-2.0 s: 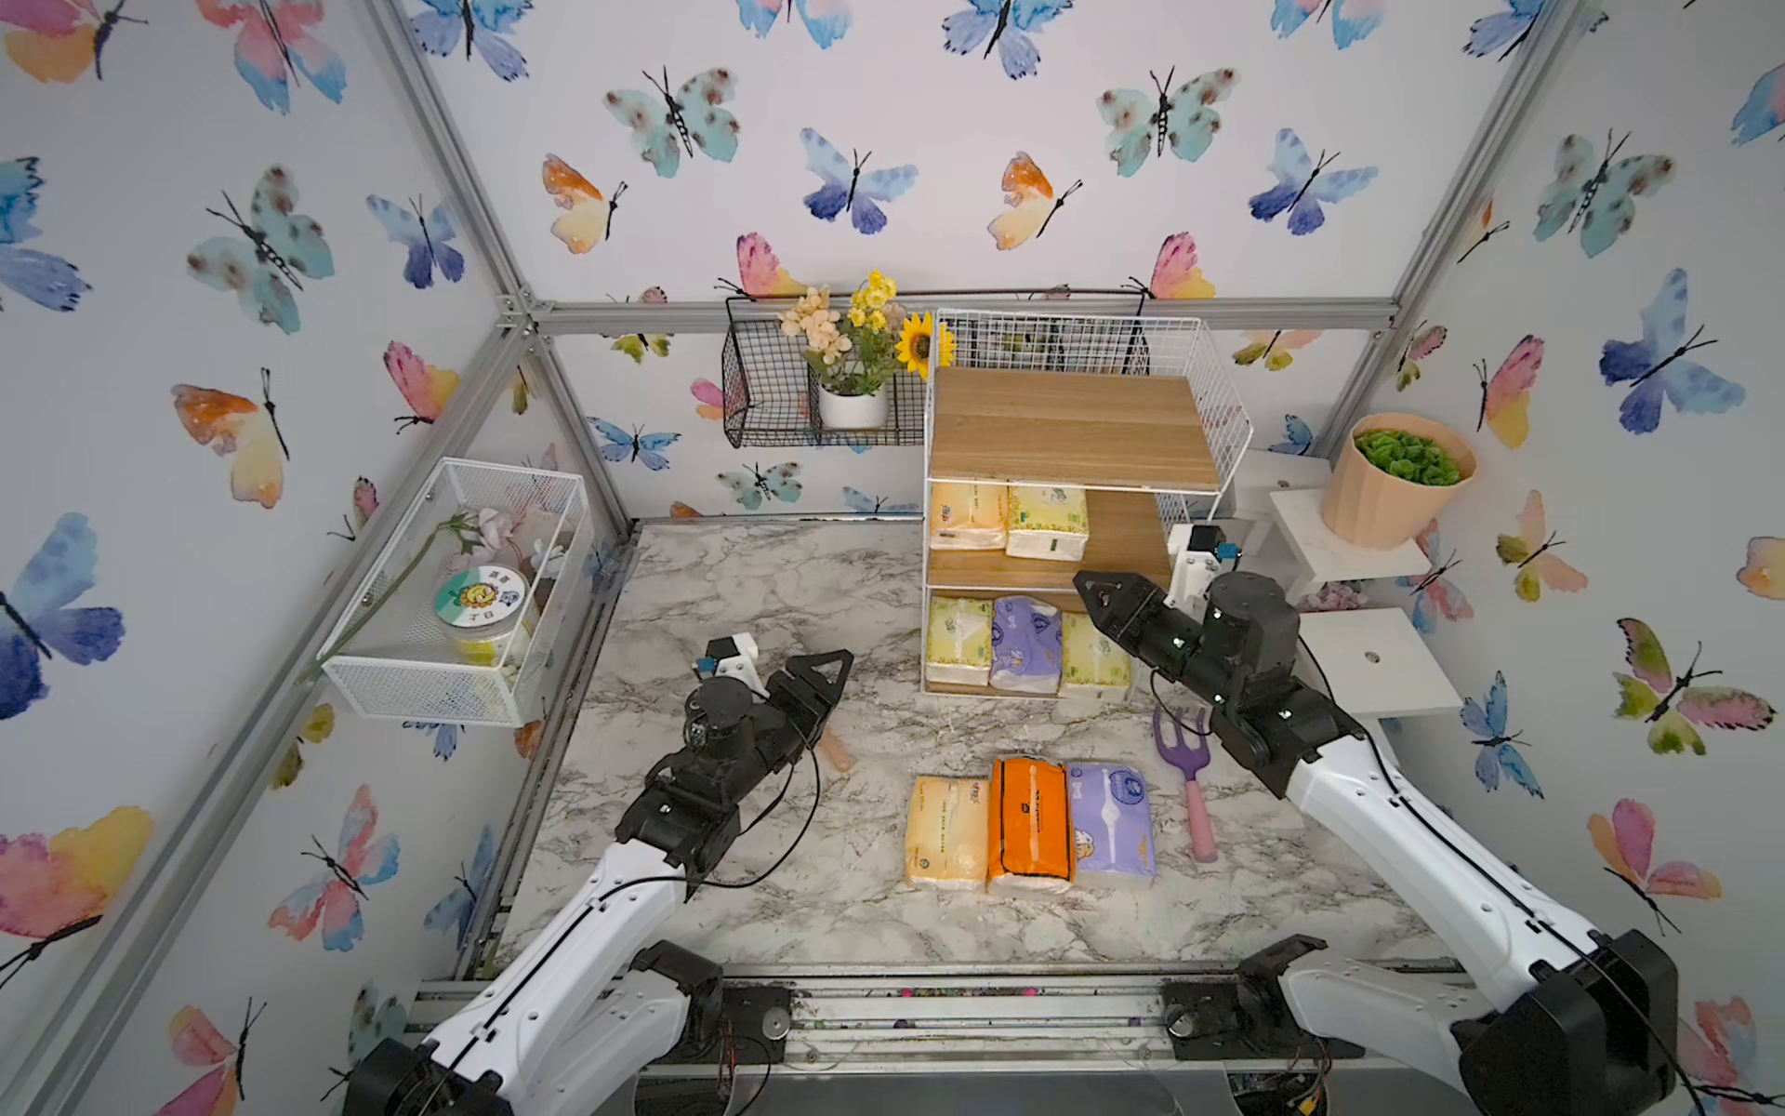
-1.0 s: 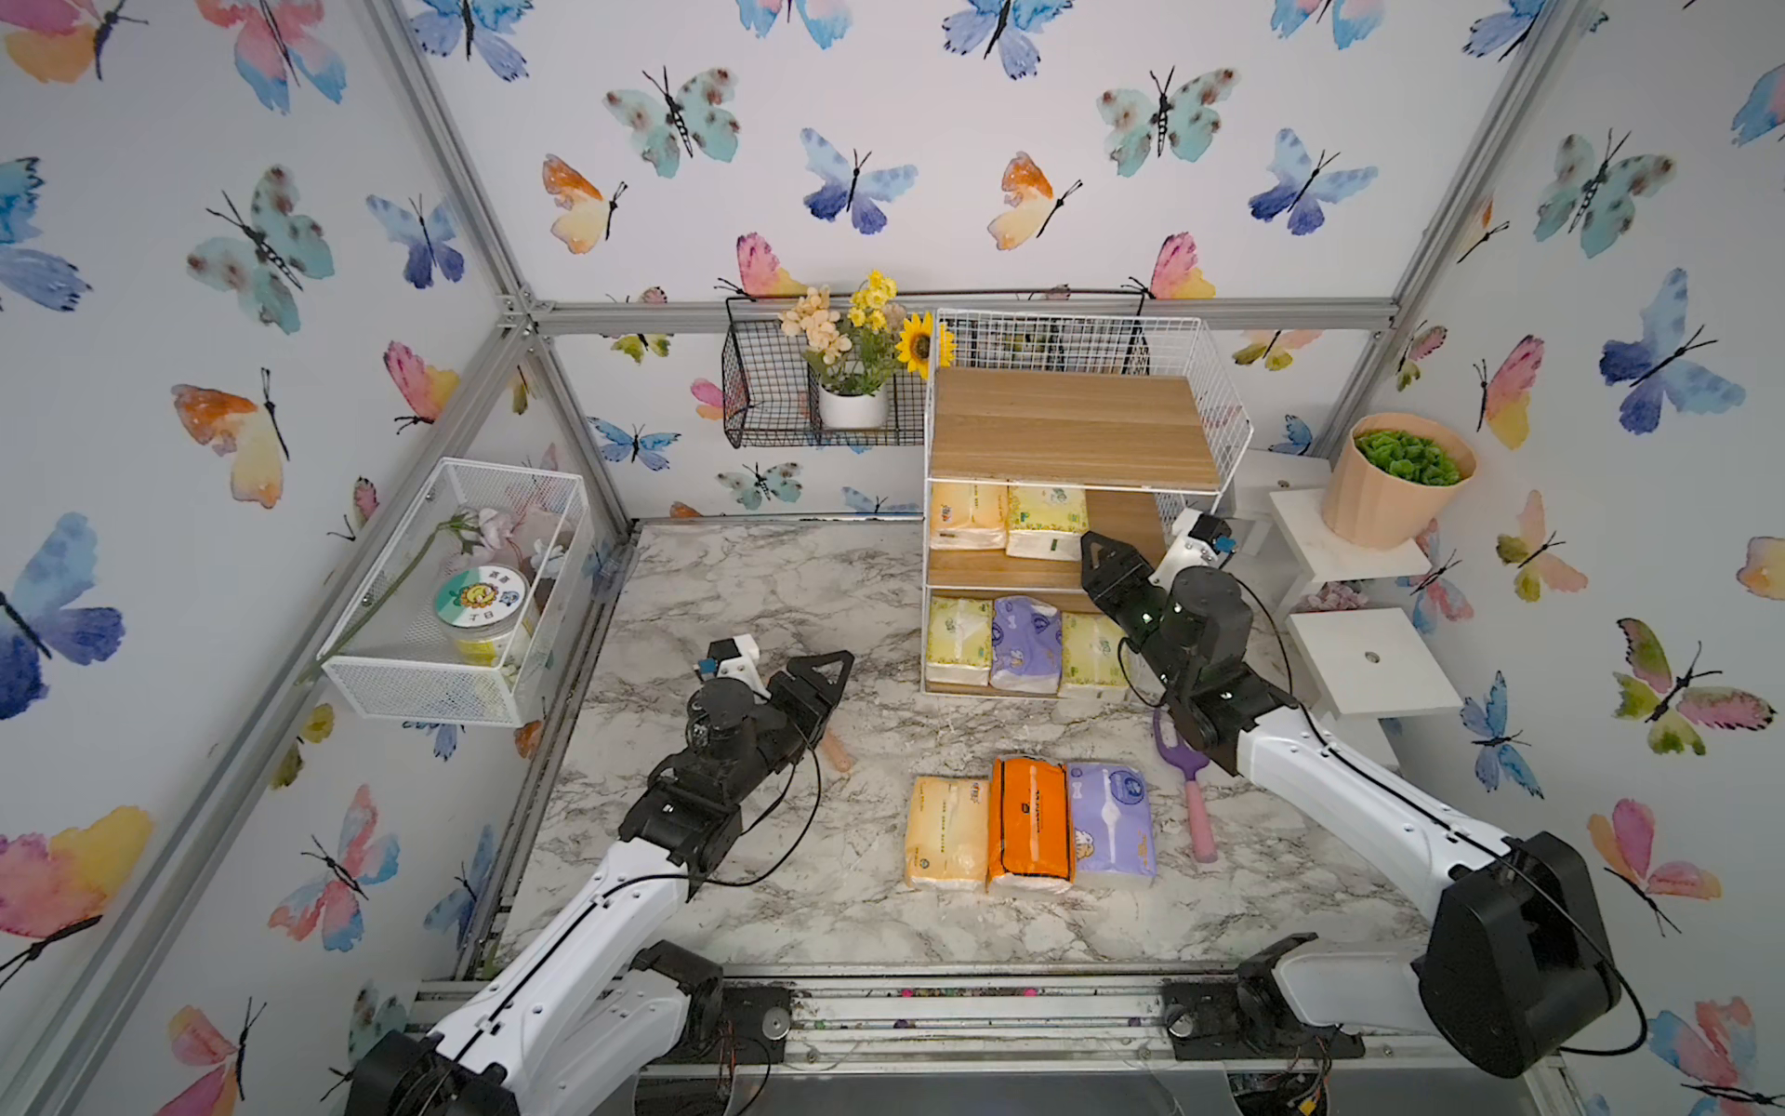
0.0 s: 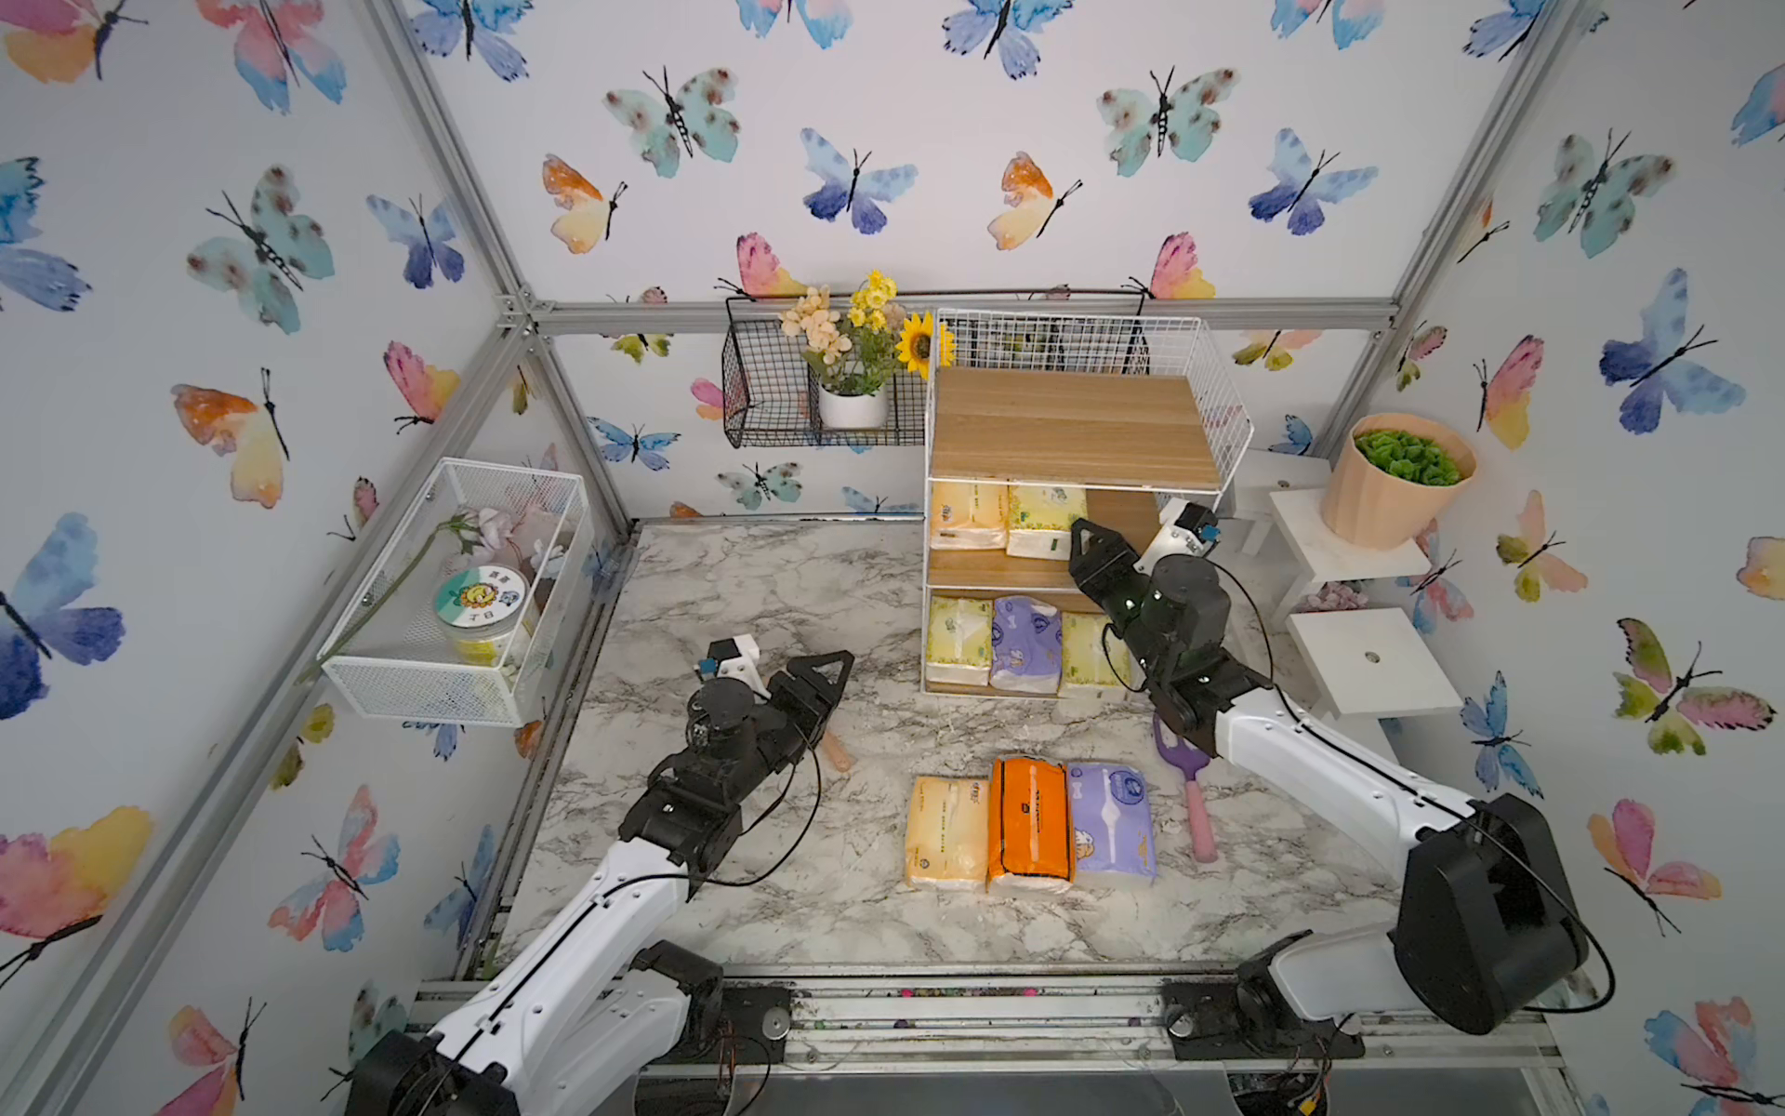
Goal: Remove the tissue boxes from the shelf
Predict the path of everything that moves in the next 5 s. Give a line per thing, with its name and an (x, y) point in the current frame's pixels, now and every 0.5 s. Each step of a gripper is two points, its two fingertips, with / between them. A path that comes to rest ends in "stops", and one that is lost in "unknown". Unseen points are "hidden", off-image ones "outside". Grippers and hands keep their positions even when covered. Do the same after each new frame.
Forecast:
yellow tissue pack: (1046, 519) (1046, 519) (1069, 534) (1085, 550) (1092, 562) (1093, 568) (1091, 582) (1074, 619) (1043, 634) (1015, 647) (1006, 662)
robot's left gripper: (836, 685)/(851, 655) (836, 685)/(851, 655) (920, 684)/(940, 648) (1017, 651)/(1041, 605) (1055, 622)/(1078, 573) (1073, 608)/(1083, 584) (1075, 608)/(1088, 591) (1037, 656)/(1050, 644) (996, 681)/(1005, 671) (990, 688)/(997, 679) (972, 700)/(992, 677)
robot's right gripper: (1078, 521)/(1094, 537) (1083, 526)/(1086, 528) (1110, 534)/(1112, 535) (1132, 573)/(1133, 574) (1135, 586)/(1136, 587) (1136, 597)/(1137, 598) (1131, 592)/(1167, 625) (1108, 622)/(1150, 651) (1040, 656)/(1060, 670) (1031, 664)/(1038, 671) (1028, 670)/(1033, 675)

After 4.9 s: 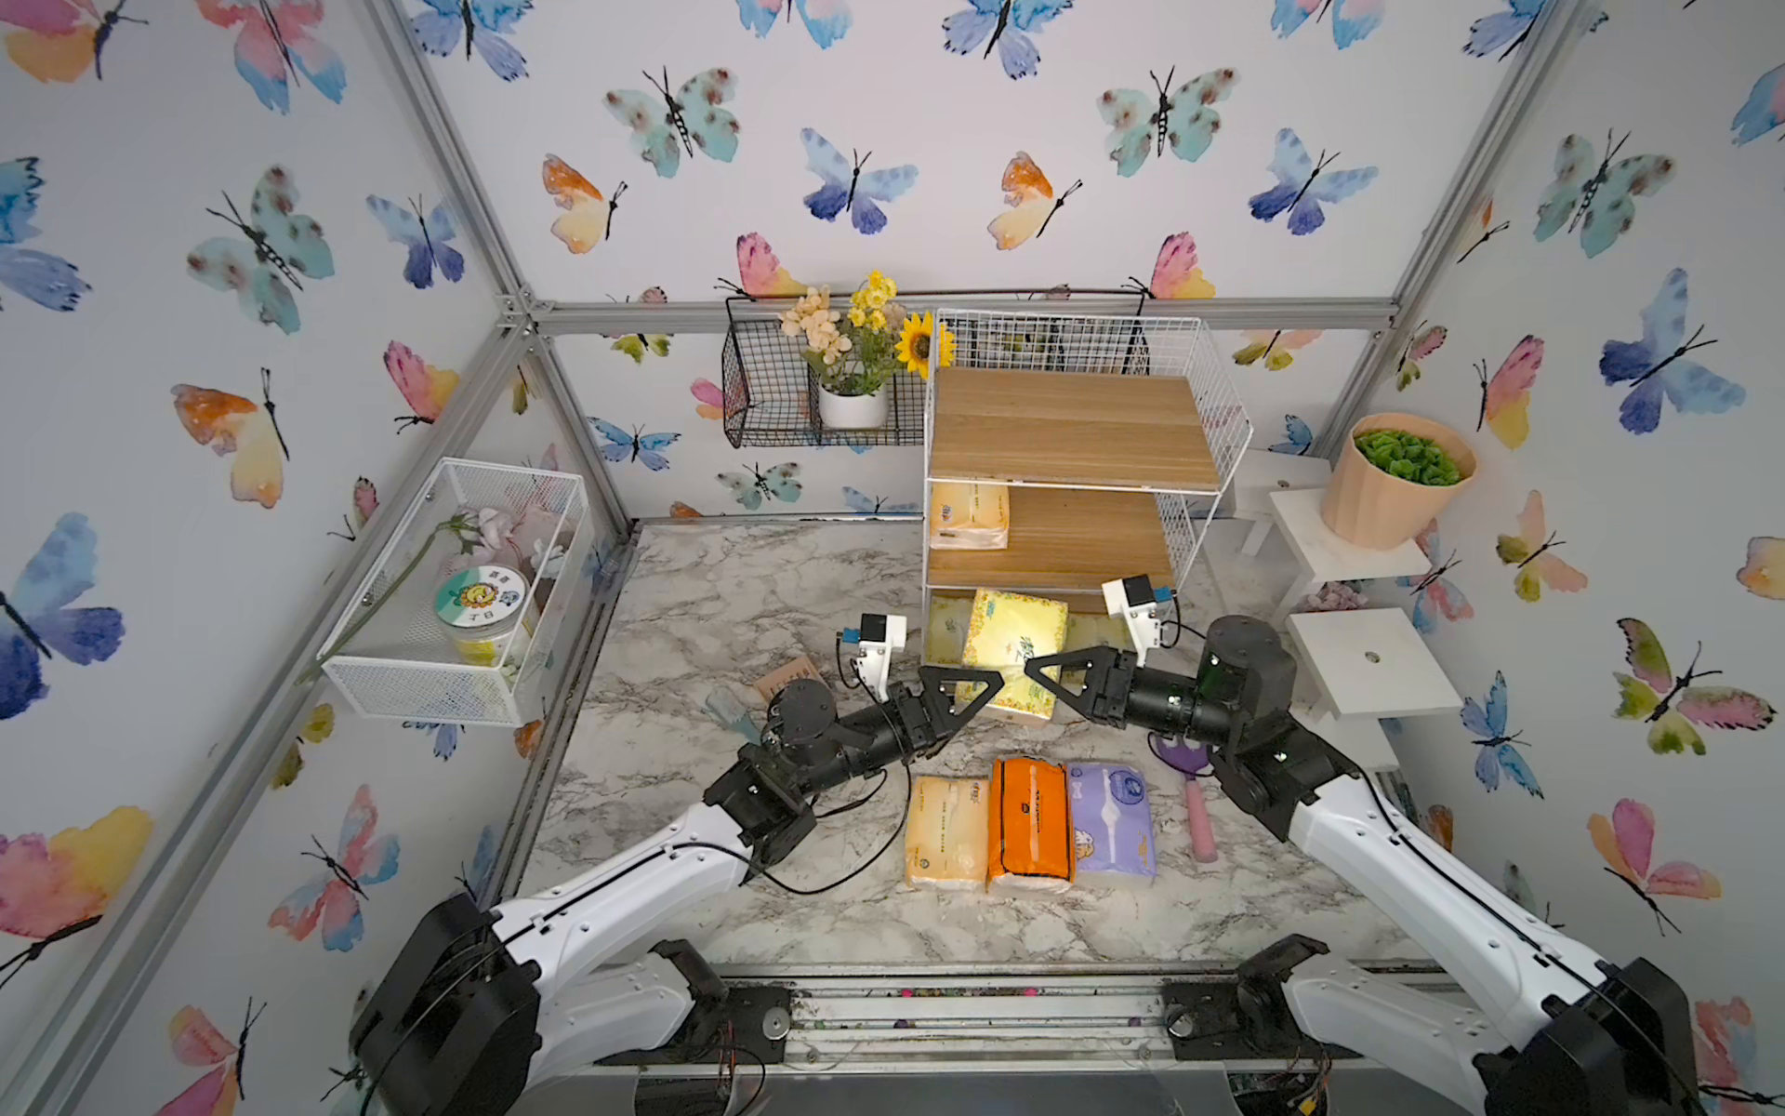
yellow tissue pack: (1010, 653) (985, 720) (918, 765) (866, 797) (850, 809) (856, 820) (866, 819) stops
robot's left gripper: (979, 700)/(999, 678) (841, 773)/(863, 721) (774, 835)/(791, 781) (760, 861)/(779, 808) (758, 856)/(777, 813) (766, 850)/(803, 807) (807, 823)/(840, 800) (843, 818)/(866, 810) (833, 784)/(873, 765) (792, 778)/(809, 739) (788, 773)/(799, 733)
robot's right gripper: (1028, 668)/(1033, 673) (999, 728)/(1008, 734) (910, 787)/(926, 789) (865, 814)/(885, 814) (840, 820)/(865, 818) (864, 800)/(903, 791) (928, 758)/(970, 747) (962, 726)/(1005, 720) (978, 693)/(1018, 697) (1005, 577)/(1035, 593) (1003, 549)/(1025, 565)

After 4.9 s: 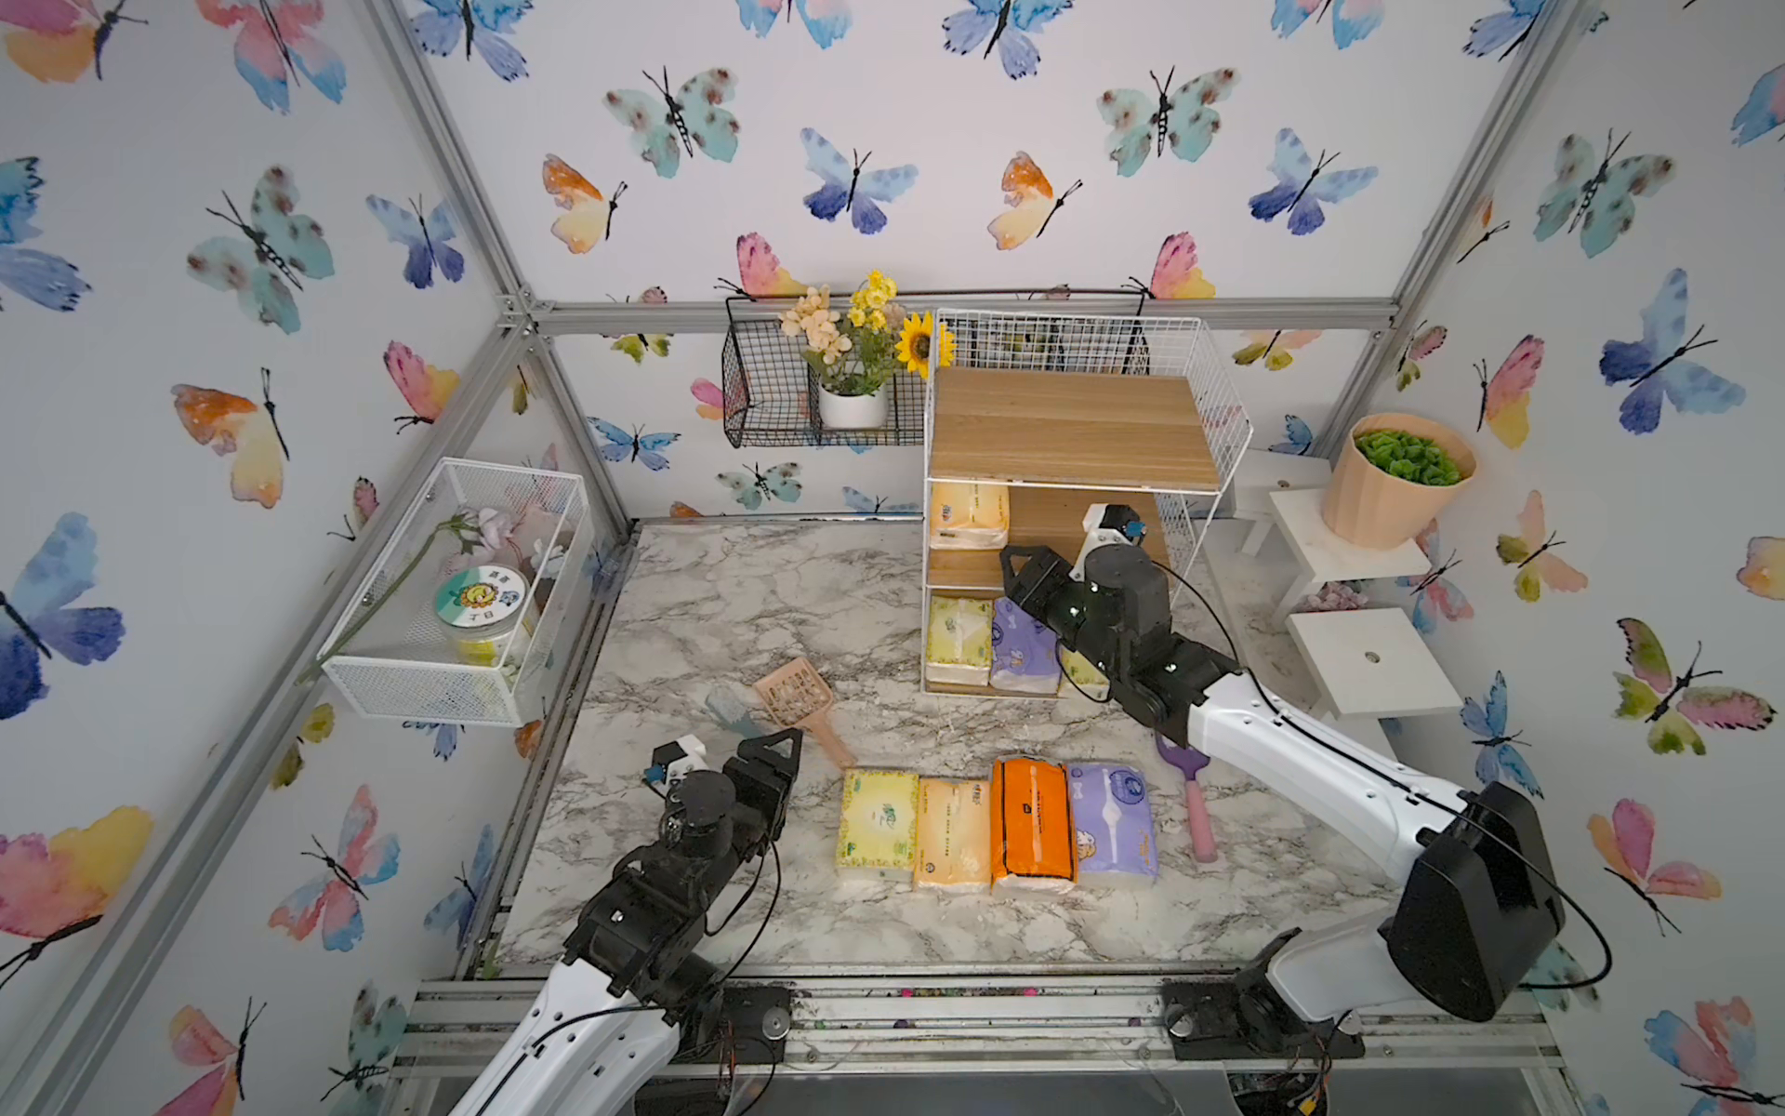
pale orange tissue pack: (968, 513) (968, 513) (968, 513) (969, 513) (975, 517) (995, 540) (1006, 567) (1013, 586) (1014, 604) (1015, 621) (1008, 665)
robot's left gripper: (788, 774)/(800, 734) (788, 771)/(799, 731) (790, 764)/(801, 725) (793, 762)/(804, 723) (800, 732)/(812, 692) (861, 685)/(876, 632) (944, 644)/(962, 595) (987, 624)/(1002, 589) (999, 616)/(1008, 601) (992, 634)/(1002, 623) (979, 701)/(985, 695)
robot's right gripper: (1003, 550)/(1025, 567) (999, 534)/(1020, 552) (1001, 515)/(1018, 532) (1000, 512)/(1013, 523) (1009, 516)/(1012, 518) (1035, 550)/(1036, 551) (1052, 585)/(1053, 586) (1063, 603)/(1064, 605) (1062, 607)/(1074, 623) (1064, 612)/(1109, 634) (1031, 671)/(1067, 682)

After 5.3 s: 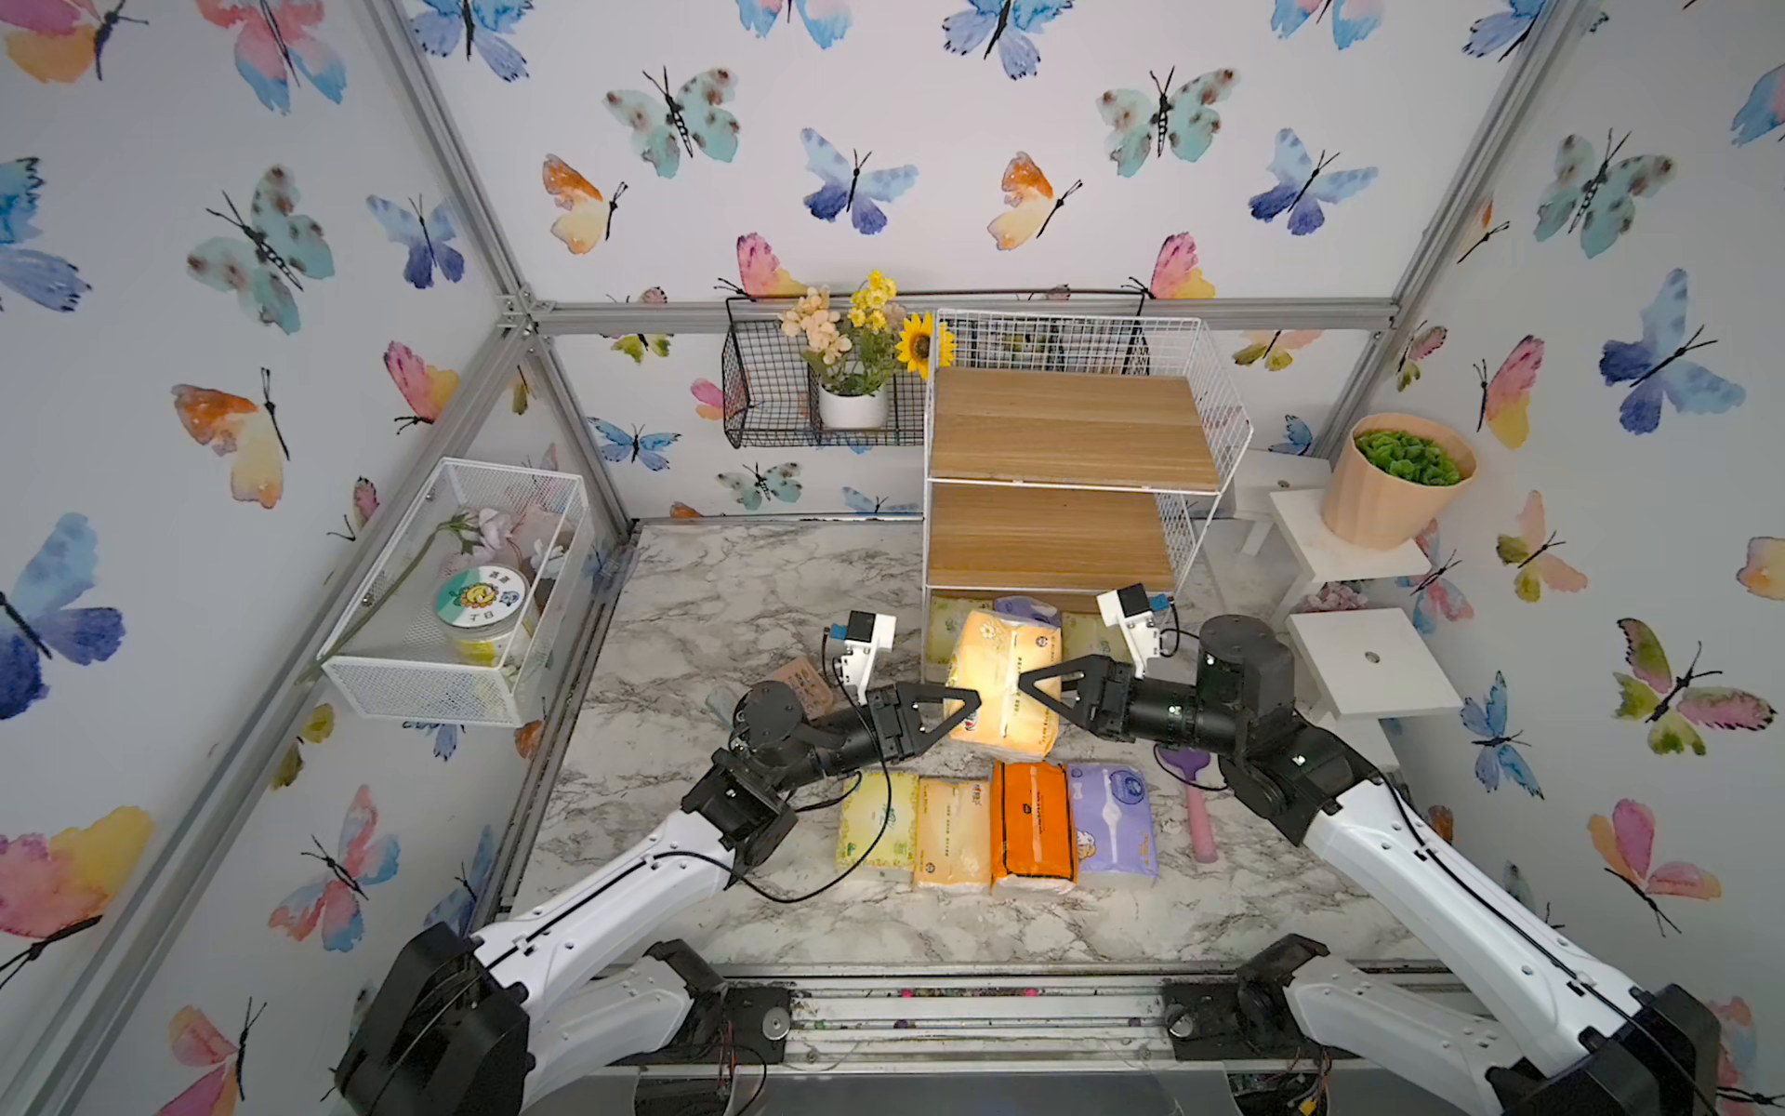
pale orange tissue pack: (1001, 684) (999, 681) (935, 711) (872, 741) (808, 766) (774, 807) (783, 810) (793, 812) stops
robot's left gripper: (976, 702)/(979, 699) (973, 700)/(976, 696) (924, 685)/(953, 665) (765, 726)/(802, 673) (699, 750)/(734, 689) (687, 761)/(716, 699) (690, 779)/(712, 715) (703, 788)/(723, 723) (745, 778)/(769, 720) (821, 755)/(847, 706) (830, 754)/(853, 708)
robot's right gripper: (1021, 682)/(1040, 694) (1014, 684)/(1017, 688) (1007, 685)/(1009, 688) (919, 743)/(928, 746) (809, 761)/(821, 764) (775, 805)/(789, 809) (781, 806)/(801, 811) (803, 771)/(828, 775) (883, 754)/(902, 757) (1018, 729)/(1042, 746) (1063, 699)/(1086, 724)

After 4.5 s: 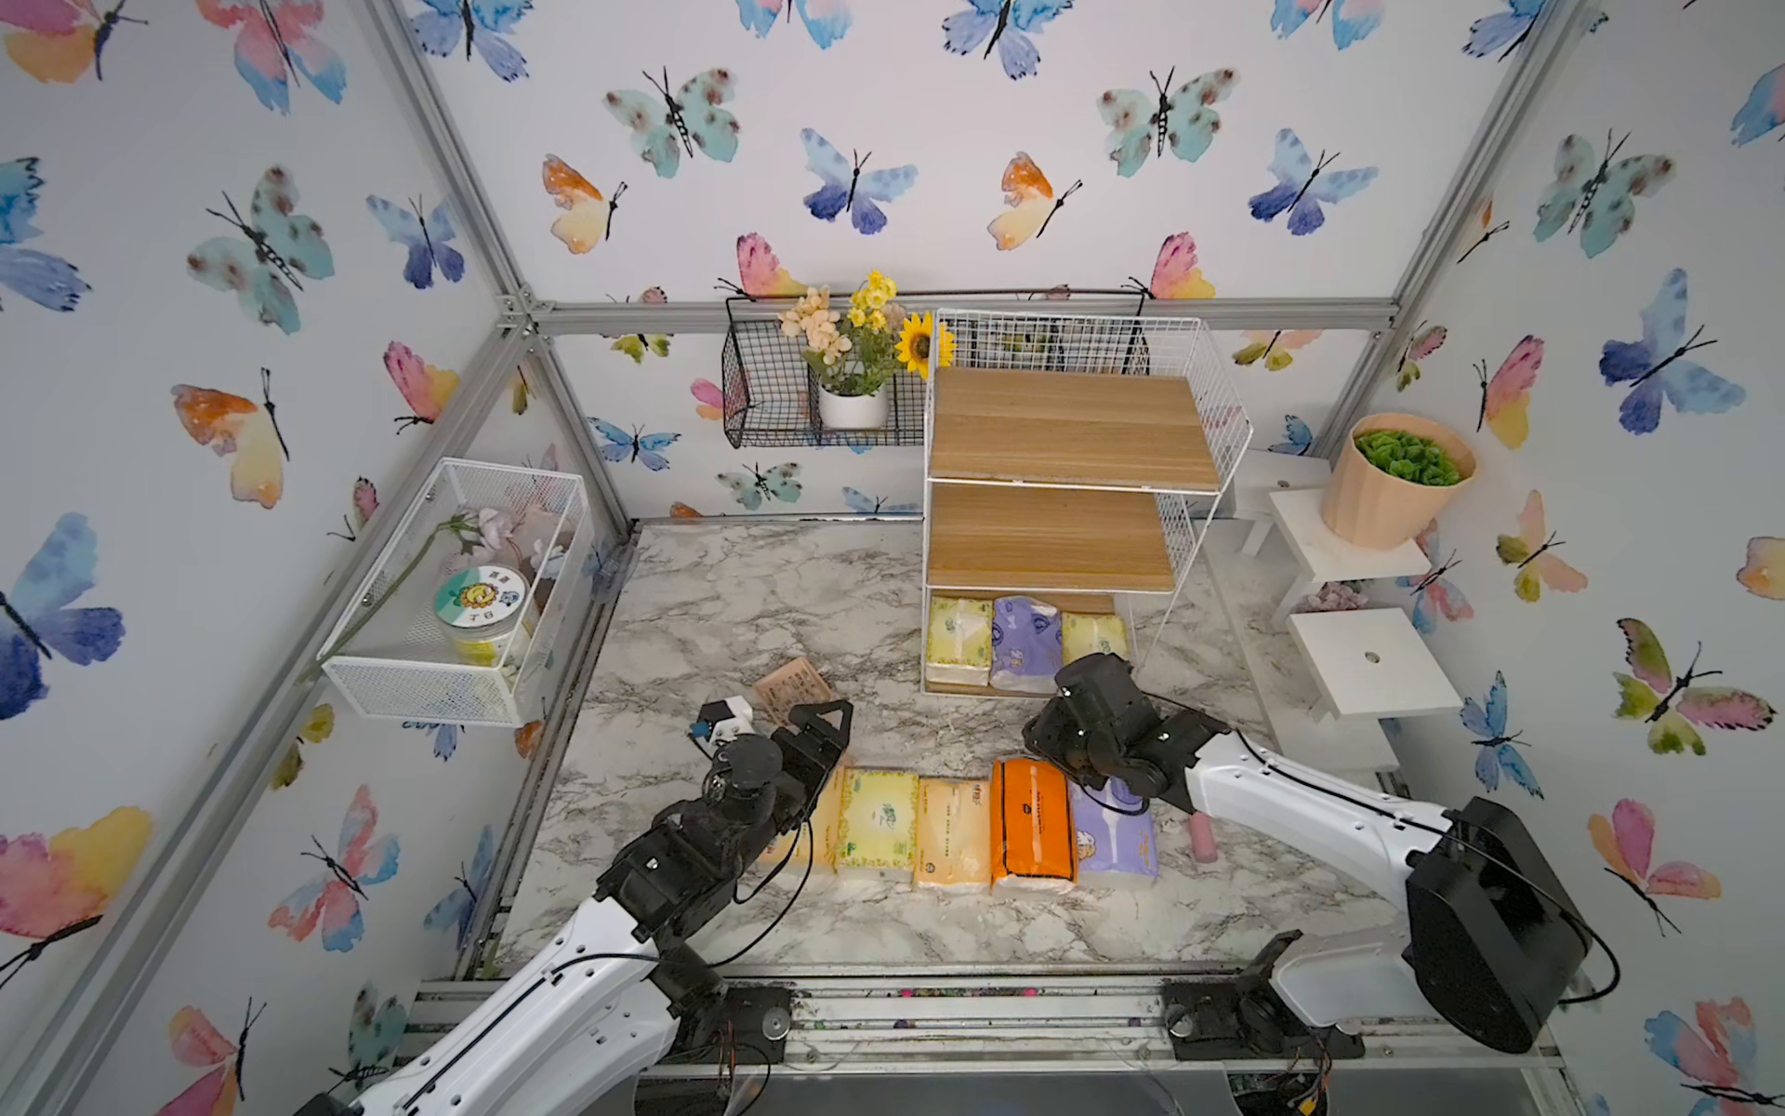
robot's left gripper: (824, 755)/(849, 706) (830, 754)/(853, 707) (820, 749)/(842, 701) (822, 747)/(843, 699) (823, 747)/(846, 699) (842, 743)/(864, 694) (943, 735)/(962, 681) (977, 722)/(990, 673) (983, 724)/(989, 671) (1002, 720)/(1001, 664) (1019, 694)/(1015, 662)
robot's right gripper: (1025, 729)/(1049, 747) (1063, 695)/(1086, 721) (1068, 667)/(1084, 687) (1055, 663)/(1069, 680) (1056, 665)/(1060, 668) (1053, 654)/(1054, 656) (1052, 676)/(1053, 677) (1045, 678)/(1046, 680) (1044, 667)/(1045, 668) stops

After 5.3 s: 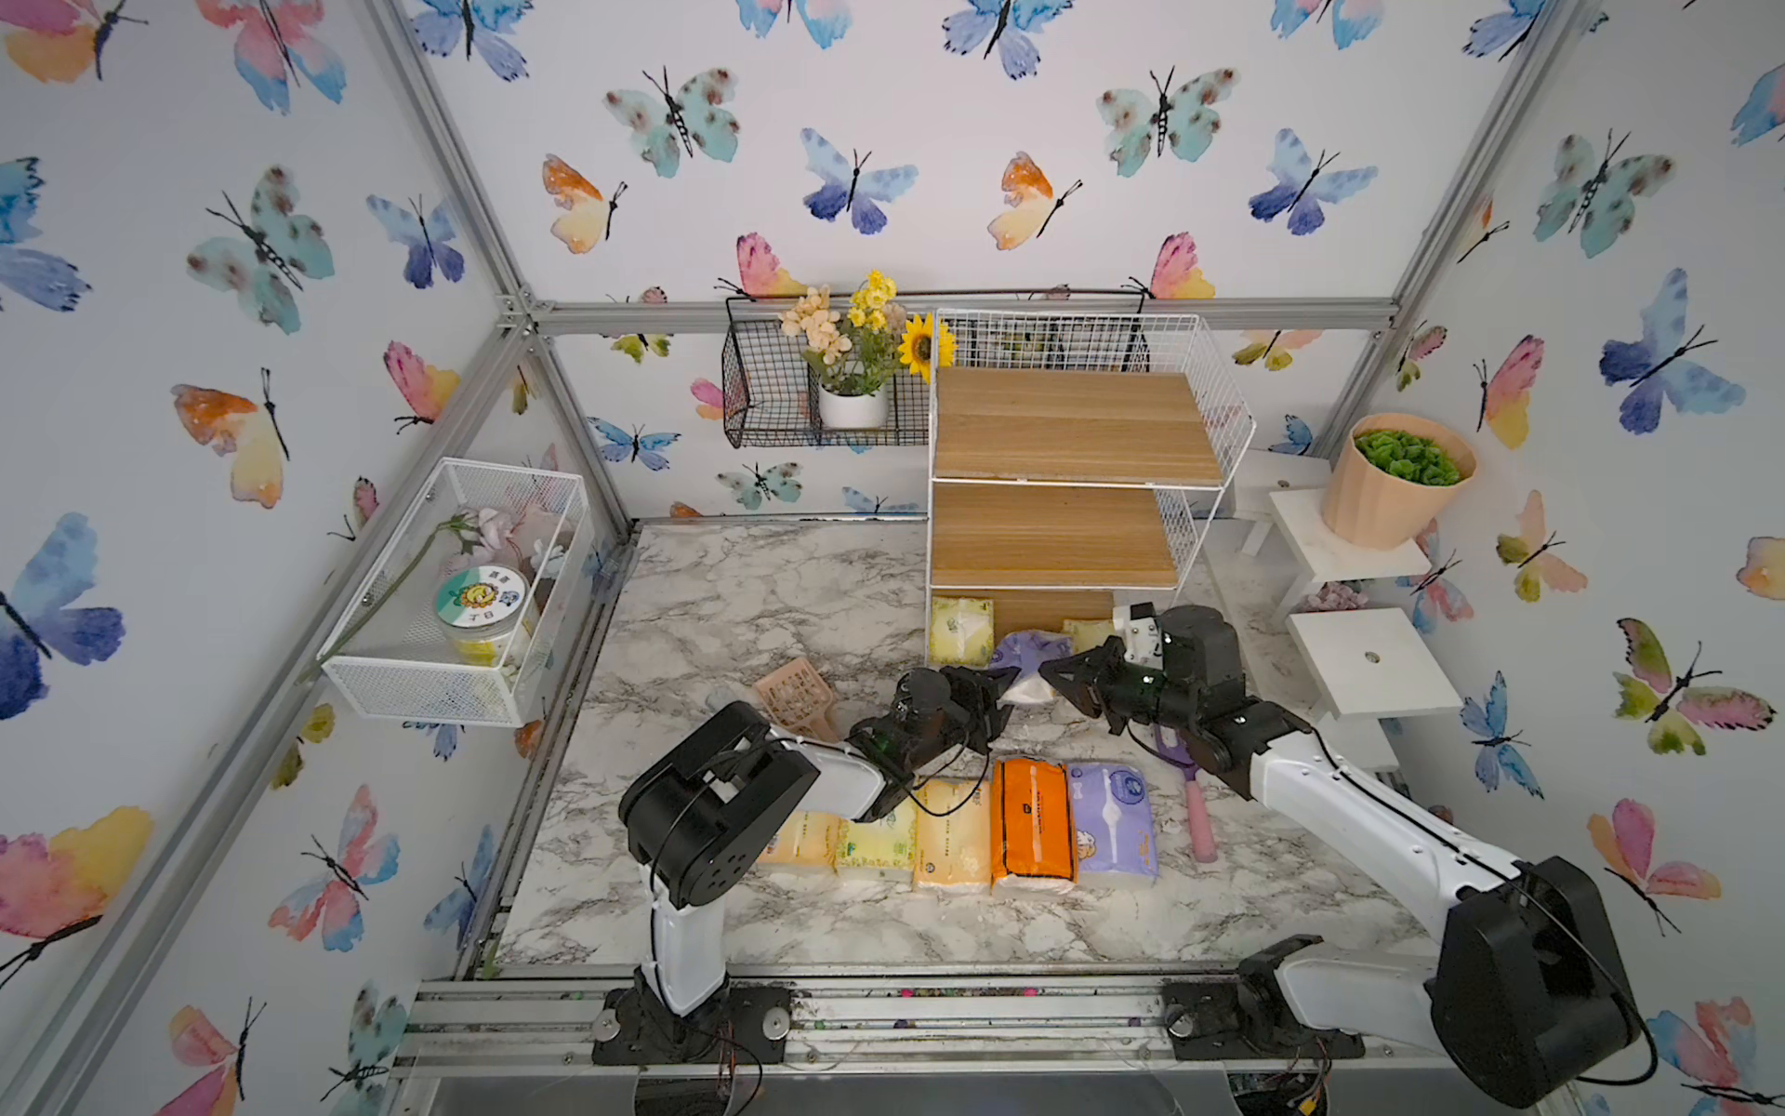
purple tissue pack: (1026, 670) (1015, 681) (987, 681) (992, 677) (1000, 671) (942, 704) (869, 747) (780, 783) (695, 809) stops
robot's left gripper: (1019, 685)/(1017, 670) (1007, 697)/(1007, 685) (975, 701)/(976, 692) (979, 692)/(980, 685) (988, 693)/(990, 686) (938, 723)/(951, 677) (746, 732)/(776, 678) (652, 745)/(679, 692) (634, 757)/(657, 704) stops
robot's right gripper: (1042, 668)/(1043, 670) (1059, 658)/(1089, 704) (1048, 665)/(1067, 714) (1039, 661)/(1050, 702) (1018, 664)/(1024, 687) (1011, 673)/(1013, 682) (914, 726)/(920, 731) (757, 783)/(766, 787) (697, 809)/(707, 812) (697, 803)/(714, 808) (725, 779)/(762, 786)

